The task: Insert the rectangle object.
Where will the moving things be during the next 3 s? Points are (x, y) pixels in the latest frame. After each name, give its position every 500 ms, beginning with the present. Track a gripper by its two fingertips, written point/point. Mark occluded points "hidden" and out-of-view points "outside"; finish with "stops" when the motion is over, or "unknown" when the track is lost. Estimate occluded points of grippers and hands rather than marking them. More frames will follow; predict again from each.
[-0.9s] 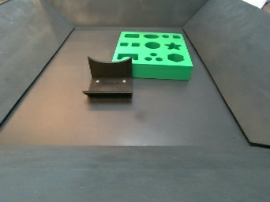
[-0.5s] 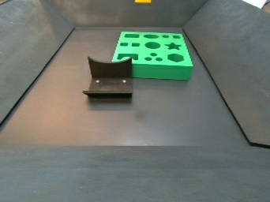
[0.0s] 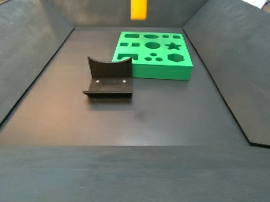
yellow rectangular block: (139, 2) (138, 13) (135, 14) (133, 16) (133, 16) (130, 20) (128, 24)
robot gripper: outside outside outside (125, 9)/(140, 9) (125, 10)/(140, 10) (123, 14)/(138, 14) (120, 18)/(137, 18)

